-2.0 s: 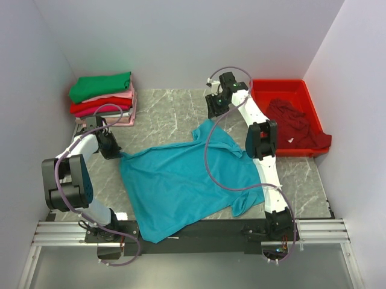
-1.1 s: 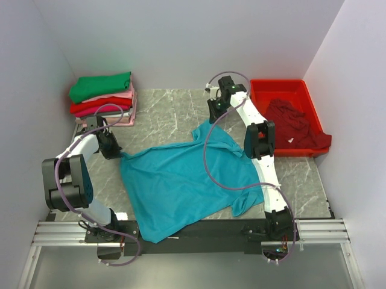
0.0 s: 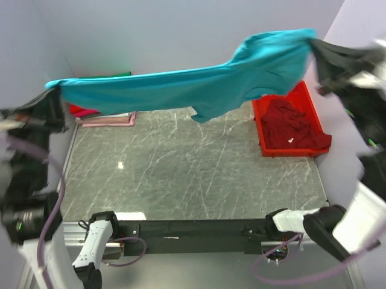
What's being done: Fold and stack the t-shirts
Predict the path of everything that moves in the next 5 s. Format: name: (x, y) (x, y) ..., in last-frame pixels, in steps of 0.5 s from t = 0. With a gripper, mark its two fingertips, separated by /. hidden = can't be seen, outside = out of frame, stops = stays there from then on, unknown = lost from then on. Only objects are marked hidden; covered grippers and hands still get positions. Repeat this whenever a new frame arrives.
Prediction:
teal t-shirt: (215, 82) (208, 139) (184, 185) (182, 167) (182, 164) (182, 165) (182, 167) (182, 171) (182, 174) (182, 177) (182, 178)
robot's left gripper: (57, 82)/(57, 82) (78, 93)/(78, 93) (119, 138)/(119, 138) (116, 125)/(116, 125) (118, 124)/(118, 124) (119, 123)/(119, 123) (119, 126)/(119, 126) (118, 130)/(118, 130) (117, 134)/(117, 134) (118, 140)/(118, 140) (119, 146)/(119, 146)
robot's right gripper: (307, 35)/(307, 35) (297, 48)/(297, 48) (223, 110)/(223, 110) (216, 92)/(216, 92) (220, 96)/(220, 96) (220, 106)/(220, 106) (220, 116)/(220, 116) (222, 126)/(222, 126) (223, 135)/(223, 135) (223, 141)/(223, 141) (223, 143)/(223, 143)

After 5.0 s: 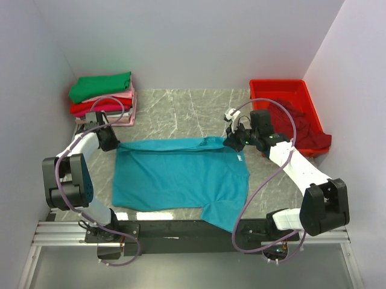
robot's left gripper: (119, 146)/(119, 146) (113, 152)/(123, 147) (98, 141)/(113, 132) (102, 149)/(115, 141) (103, 147)/(117, 140) (105, 146)/(118, 138) (106, 145)/(119, 138) (106, 145)/(119, 138) (115, 150)/(124, 142) (119, 152)/(125, 146) (118, 151)/(123, 147)
robot's right gripper: (223, 143)/(223, 143) (224, 146)/(224, 146) (222, 159)/(222, 159) (225, 176)/(227, 165) (215, 160)/(219, 150) (212, 160)/(213, 155) (206, 166)/(206, 166) (202, 166)/(205, 158) (232, 141)/(240, 138) (234, 141)/(237, 140) (235, 137)/(235, 137)

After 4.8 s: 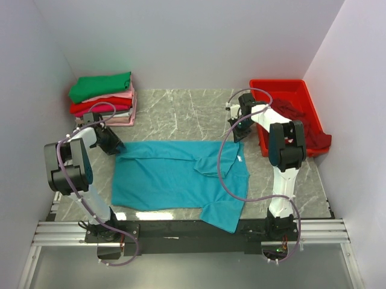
teal t-shirt: (182, 178) (190, 161) (193, 153) stops
robot's left gripper: (119, 152)/(124, 147) (117, 150)/(122, 146) (113, 146)/(120, 139) (108, 132)/(119, 122) (140, 193)/(150, 182) (139, 192)/(141, 189) (135, 168)/(139, 162) (134, 181)/(140, 174) (135, 197)/(140, 190) (136, 185)/(140, 181) (137, 183)/(142, 178)
robot's right gripper: (235, 142)/(235, 142) (232, 116)/(232, 116) (227, 104)/(234, 100) (222, 128)/(225, 115) (242, 187)/(241, 174) (241, 184)/(240, 172) (241, 182)/(240, 171) (240, 182)/(240, 170) (240, 183)/(240, 172) (240, 186)/(240, 175) (241, 186)/(240, 176)

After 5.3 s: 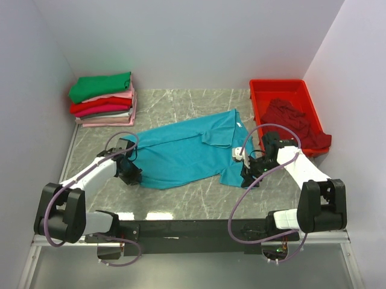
teal t-shirt: (192, 152) (192, 152) (192, 152) (192, 152) (189, 150) (188, 145) (187, 143) stops
robot's left gripper: (139, 182)/(140, 181) (139, 181)/(139, 181) (141, 184)/(141, 184) (143, 185)/(143, 185) (138, 183)/(138, 183) (136, 169)/(136, 169) (133, 157)/(133, 157) (131, 155)/(131, 155) (130, 154)/(130, 154) (129, 151)/(129, 151) (129, 150)/(129, 150)
robot's right gripper: (241, 186)/(241, 176) (245, 184)/(245, 174) (255, 191)/(253, 181) (250, 183)/(250, 183) (245, 154)/(245, 154) (238, 130)/(238, 130) (236, 120)/(236, 120) (236, 119)/(236, 119) (235, 117)/(235, 117) (233, 115)/(233, 115) (232, 115)/(232, 115)

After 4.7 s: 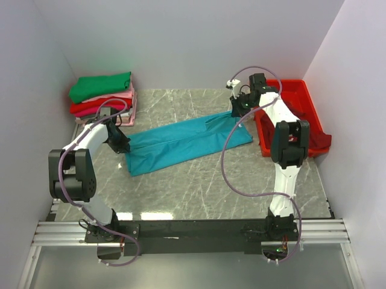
teal t-shirt: (188, 141) (188, 141) (187, 141) (187, 141) (187, 141) (187, 141) (186, 154) (184, 170) (183, 176) (180, 175) (178, 174)
robot's left gripper: (129, 151)/(129, 151) (128, 151)/(130, 149) (114, 137)/(127, 127) (118, 162)/(131, 151) (101, 152)/(115, 139) (85, 154)/(100, 139) (95, 151)/(112, 139) (147, 141)/(161, 135) (179, 133)/(190, 132) (192, 132)/(196, 131) (183, 128)/(183, 128)
robot's right gripper: (232, 116)/(232, 116) (231, 115)/(231, 115) (223, 114)/(230, 109) (220, 131)/(224, 124) (169, 180)/(168, 168) (150, 167)/(150, 160) (161, 183)/(161, 183) (198, 214)/(188, 198) (229, 158)/(236, 144) (232, 155)/(239, 143) (232, 156)/(239, 144)

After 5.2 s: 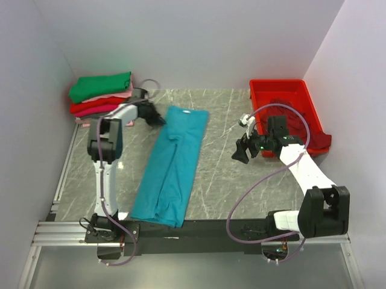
teal t-shirt: (172, 168) (167, 162) (167, 162) (172, 157) (192, 141) (192, 141) (192, 141) (192, 141) (189, 140) (190, 144) (191, 149)
robot's left gripper: (166, 124)/(166, 124) (155, 117)/(163, 110) (134, 96)/(148, 91) (122, 127)/(139, 125) (145, 131)/(160, 141) (175, 172)/(176, 189) (176, 184)/(175, 195) (176, 183)/(176, 183) (172, 185)/(172, 185) (173, 188)/(173, 188) (179, 199)/(179, 199)
robot's right gripper: (232, 156)/(240, 146) (206, 135)/(216, 133) (189, 133)/(196, 134) (194, 130)/(194, 130) (214, 116)/(223, 117) (215, 157)/(220, 141) (217, 186)/(215, 171) (214, 190)/(209, 174) (202, 199)/(197, 184) (203, 188)/(200, 173) (216, 202)/(209, 188)

